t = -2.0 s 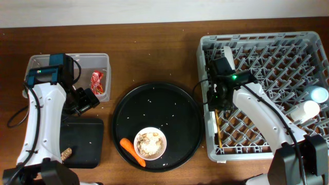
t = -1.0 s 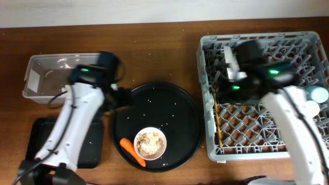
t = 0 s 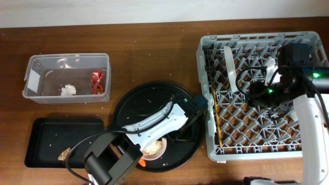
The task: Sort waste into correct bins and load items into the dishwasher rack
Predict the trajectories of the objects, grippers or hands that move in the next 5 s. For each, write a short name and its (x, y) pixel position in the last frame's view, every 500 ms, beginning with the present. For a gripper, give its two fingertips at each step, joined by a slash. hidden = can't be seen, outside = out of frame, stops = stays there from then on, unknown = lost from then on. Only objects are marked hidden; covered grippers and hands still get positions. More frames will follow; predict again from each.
small white bowl: (150, 143) (151, 143) (152, 142) (145, 130) (134, 119) (120, 112) (107, 115) (97, 122) (91, 122) (87, 122) (86, 122)
orange carrot: (133, 152) (133, 152) (135, 153) (138, 155) stops
rice and food scraps: (150, 144) (150, 144) (152, 143) (145, 131) (134, 120) (120, 114) (107, 117) (95, 124) (87, 126) (83, 131) (85, 140)
robot's left gripper: (162, 140)/(185, 141) (163, 141)/(181, 142) (165, 141)/(171, 141) (157, 136)/(157, 136) (149, 119)/(149, 119) (135, 112)/(135, 112) (122, 108)/(122, 108) (110, 118)/(110, 118) (99, 114)/(99, 114) (94, 114)/(94, 114) (88, 115)/(88, 115)

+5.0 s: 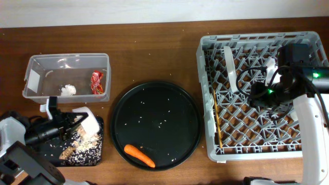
small white bowl: (86, 122) (84, 121) (81, 119) (78, 120) (75, 120) (77, 118) (92, 111) (107, 104) (122, 99) (137, 106) (145, 111)
robot's left gripper: (88, 115)/(88, 115) (80, 113)/(80, 113) (80, 111)/(80, 111) (76, 112)/(76, 112) (72, 111)/(72, 111) (71, 112)/(71, 112) (79, 114)/(79, 114) (112, 111)/(112, 111) (133, 98)/(133, 98) (156, 110)/(156, 110) (150, 114)/(159, 117)

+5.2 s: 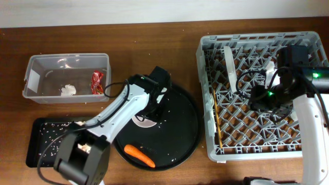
small white bowl: (146, 113) (146, 113) (146, 113) hidden hidden hidden hidden (315, 60) (300, 63) (290, 66) hidden
robot's left gripper: (147, 115)/(156, 119) (72, 120)/(99, 109) (55, 130)/(79, 112) (55, 130)/(79, 112) (55, 130)/(80, 111) stops
robot's right gripper: (249, 105)/(264, 108) (208, 95)/(223, 92) (157, 109)/(168, 106) (164, 116)/(165, 116) (240, 53)/(241, 53) outside outside (319, 68)/(321, 68) (297, 72)/(302, 72) (281, 78)/(290, 79) (274, 76)/(284, 78)

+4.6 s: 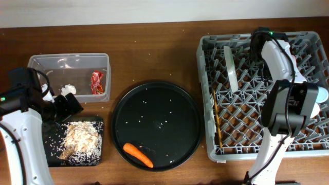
orange carrot: (138, 155) (138, 155) (138, 155) (138, 155) (139, 155) (141, 153) (136, 136) (97, 135) (79, 140) (67, 146) (60, 149)
robot's left gripper: (57, 128)/(81, 110) (57, 128)/(81, 109) (62, 127)/(85, 108) (122, 132)/(146, 116) (133, 160)/(152, 143) (135, 154)/(142, 148) (135, 137)/(140, 133) (90, 135)/(93, 130) (50, 148)/(52, 141) (53, 149)/(55, 143) (50, 153)/(59, 130)
robot's right gripper: (280, 79)/(288, 79) (271, 72)/(286, 75) (221, 78)/(243, 78) (217, 91)/(242, 88) stops

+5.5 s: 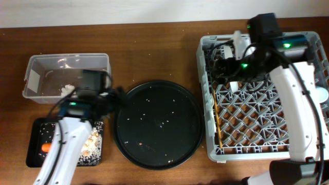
robot's left gripper: (100, 108)/(124, 96) (86, 116)/(115, 111) (78, 121)/(109, 118) (79, 135)/(109, 132) (79, 136)/(109, 132) (79, 137)/(109, 134) (79, 137)/(109, 134) (79, 137)/(109, 134) (79, 137)/(109, 134) (79, 137)/(109, 134) (76, 139)/(107, 135)
robot's right gripper: (215, 77)/(241, 75) (239, 87)/(266, 91) (240, 100)/(268, 101) (238, 115)/(266, 115) (233, 115)/(259, 116) (247, 115)/(280, 112) (235, 113)/(267, 105) (233, 108)/(263, 105) (232, 112)/(260, 111) stops

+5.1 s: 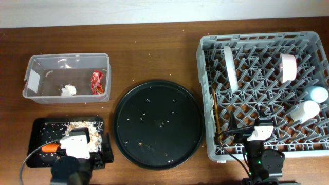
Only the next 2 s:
robot's left gripper: (77, 136)/(107, 133) (81, 114)/(110, 113) (88, 118)/(115, 117) stops

